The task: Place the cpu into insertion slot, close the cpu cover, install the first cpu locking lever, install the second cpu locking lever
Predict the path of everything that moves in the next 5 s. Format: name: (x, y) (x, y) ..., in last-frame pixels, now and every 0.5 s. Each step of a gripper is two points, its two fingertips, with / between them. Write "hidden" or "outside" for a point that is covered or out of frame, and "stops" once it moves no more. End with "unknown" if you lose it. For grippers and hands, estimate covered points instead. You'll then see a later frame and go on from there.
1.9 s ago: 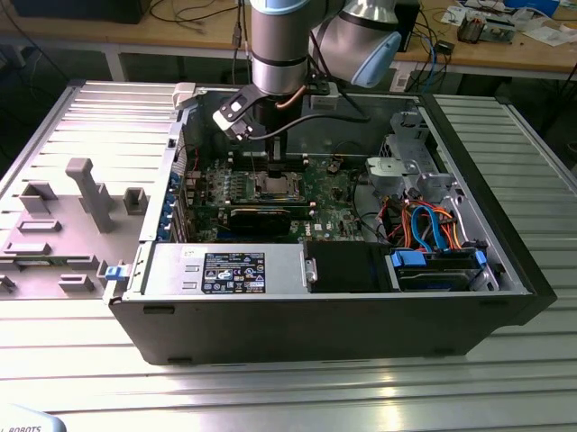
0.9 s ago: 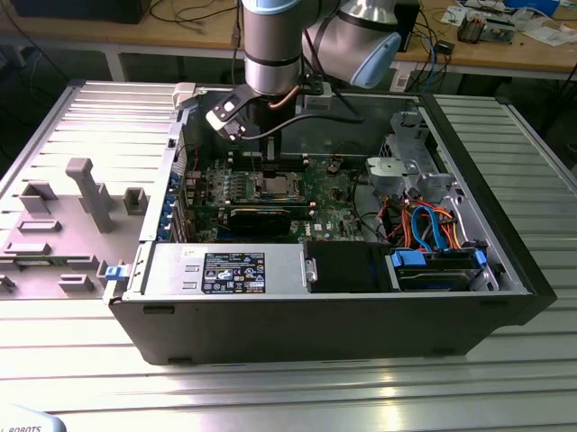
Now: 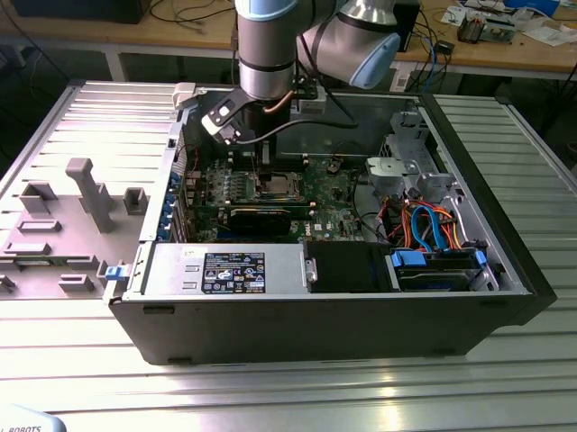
gripper: (265, 179)/(265, 179) (265, 182)/(265, 181) (264, 184)/(264, 183) (263, 185)/(263, 185) (264, 183)/(264, 182) (273, 183)/(273, 183) stops

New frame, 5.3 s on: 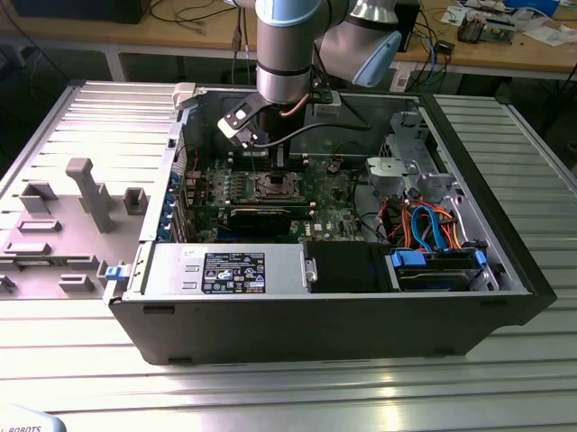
gripper: (277, 183)/(277, 182) (277, 181)/(277, 181) (277, 181)/(277, 181) (277, 179)/(277, 179) (277, 178)/(277, 178) (277, 177)/(277, 176) (277, 175)/(277, 175) (277, 172)/(277, 172) (278, 170)/(277, 170) (278, 168)/(278, 168) (278, 163)/(278, 163)

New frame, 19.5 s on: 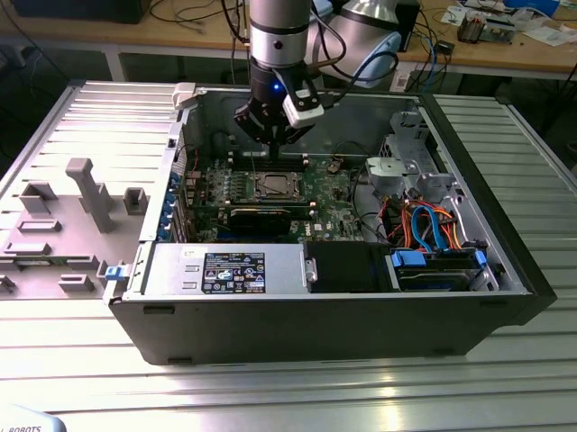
gripper: (274, 160)/(273, 160) (274, 160)/(273, 160) (274, 157)/(273, 157) (269, 157)/(268, 157) (263, 157)/(262, 157) (255, 158)/(255, 158) (254, 158)/(254, 158) stops

